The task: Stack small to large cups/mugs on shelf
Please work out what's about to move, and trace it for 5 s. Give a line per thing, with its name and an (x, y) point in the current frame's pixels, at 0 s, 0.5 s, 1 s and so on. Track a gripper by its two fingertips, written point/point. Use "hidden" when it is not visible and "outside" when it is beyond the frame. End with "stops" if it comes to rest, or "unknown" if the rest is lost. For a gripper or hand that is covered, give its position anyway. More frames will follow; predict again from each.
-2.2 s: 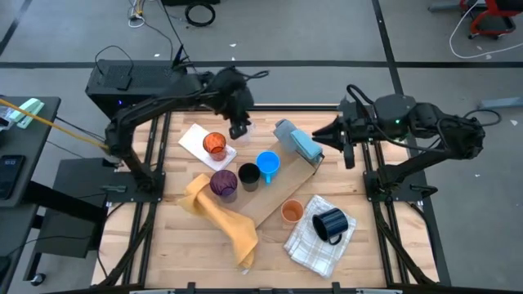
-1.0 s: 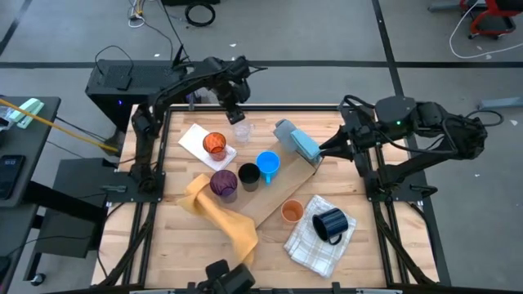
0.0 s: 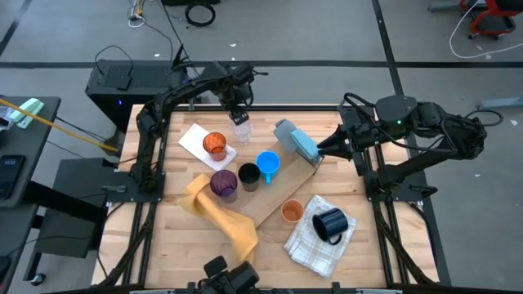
robot's left gripper: (232, 111)/(237, 119) (233, 120)/(237, 127) (234, 121)/(237, 125) (236, 122)/(236, 123) (235, 122)/(236, 123) (234, 120)/(235, 121) (234, 118)/(235, 119) (237, 115)/(239, 118) (236, 113)/(239, 119) (235, 116)/(239, 121) (238, 118)/(238, 119)

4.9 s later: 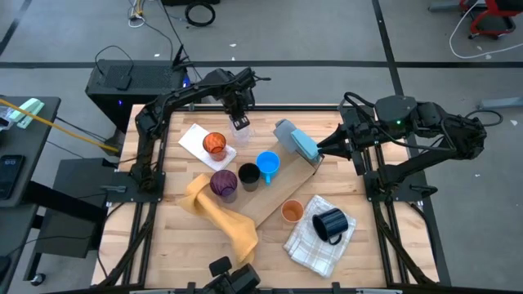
clear plastic cup: (242, 132) (242, 132) (240, 131) (239, 131) (239, 128) (246, 117) (260, 124) (268, 132) (275, 139) (280, 145) (282, 147)
robot's left gripper: (237, 118)/(238, 119) (237, 119)/(237, 119) (234, 118)/(235, 118) (232, 117)/(233, 118) (232, 117)/(232, 117) (240, 103)/(240, 103) (256, 113)/(257, 113) (265, 120)/(265, 120) (271, 125)/(271, 126) (276, 134)/(276, 135) (278, 133)/(279, 134)

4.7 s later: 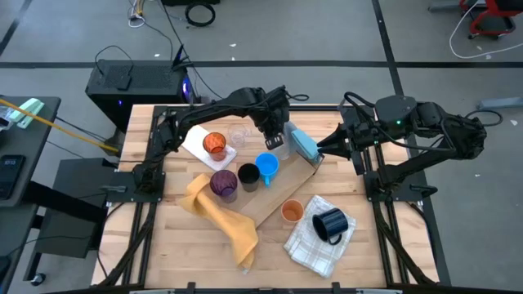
robot's left gripper: (276, 136)/(276, 136) (278, 134)/(279, 135) (278, 138)/(278, 138) (277, 139)/(277, 139) (276, 137)/(278, 141) (278, 132)/(280, 138) (279, 132)/(281, 138) (289, 136)/(291, 143) (284, 130)/(286, 137) (248, 107)/(250, 112) (237, 117)/(240, 121)

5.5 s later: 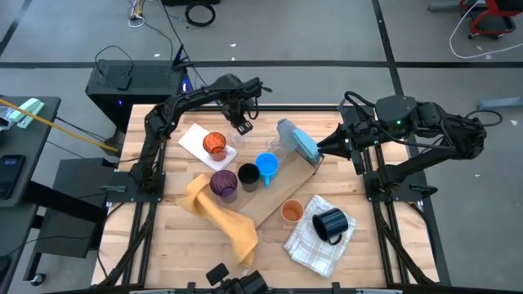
clear plastic cup: (238, 136) (238, 136) (238, 136) (237, 137) (234, 143) (251, 145) stops
robot's left gripper: (232, 122)/(236, 126) (237, 119)/(240, 123) (236, 120)/(239, 124) (236, 122)/(239, 127) (231, 128)/(234, 132) (232, 129)/(234, 131) (246, 129)/(247, 132) (248, 127)/(250, 130) (250, 130)/(251, 132) stops
robot's right gripper: (318, 152)/(317, 147) (318, 152)/(317, 147) (318, 152)/(317, 147) (318, 152)/(317, 147) (318, 152)/(317, 147) (318, 152)/(317, 147) (318, 152)/(317, 147) (314, 153)/(314, 149) (309, 153)/(308, 149) (306, 146)/(306, 142) (306, 143)/(305, 139)

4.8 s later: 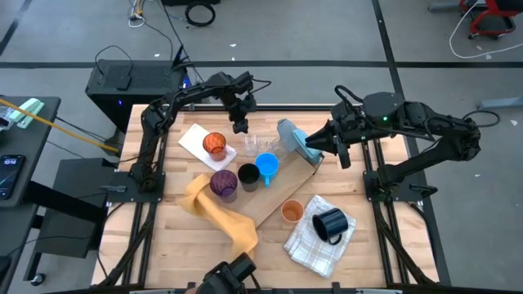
robot's left gripper: (246, 131)/(247, 133) (245, 135)/(246, 138) (247, 137)/(248, 139) (259, 100)/(259, 102) (240, 36)/(239, 40) (241, 54)/(240, 58) (242, 59)/(241, 62) stops
robot's right gripper: (306, 146)/(306, 141) (305, 139)/(305, 135) (305, 139)/(305, 135) (283, 129)/(283, 126) (272, 109)/(272, 107) (264, 91)/(264, 90) (262, 109)/(264, 109) (261, 121)/(264, 120) (261, 130)/(265, 128) (263, 133)/(267, 132) (260, 136)/(264, 134)

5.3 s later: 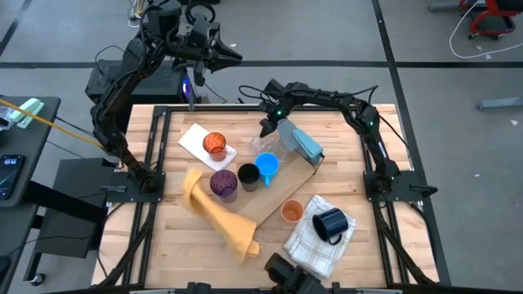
clear plastic cup: (260, 145) (259, 145) (257, 137) (261, 125) (266, 114) (270, 104) (279, 149) (282, 163) (282, 169) stops
robot's left gripper: (242, 59)/(241, 62) (242, 60)/(241, 64) (242, 61)/(241, 64) (242, 61)/(241, 64) (238, 52)/(237, 56) (227, 32)/(227, 36) stops
robot's right gripper: (259, 137)/(263, 135) (256, 145)/(259, 143) (254, 139)/(254, 139) (254, 123)/(254, 123) (264, 109)/(264, 109) (272, 109)/(272, 109) (292, 163)/(292, 163) (306, 178)/(306, 178) (298, 184)/(298, 184) (294, 180)/(294, 180) (293, 179)/(293, 179)

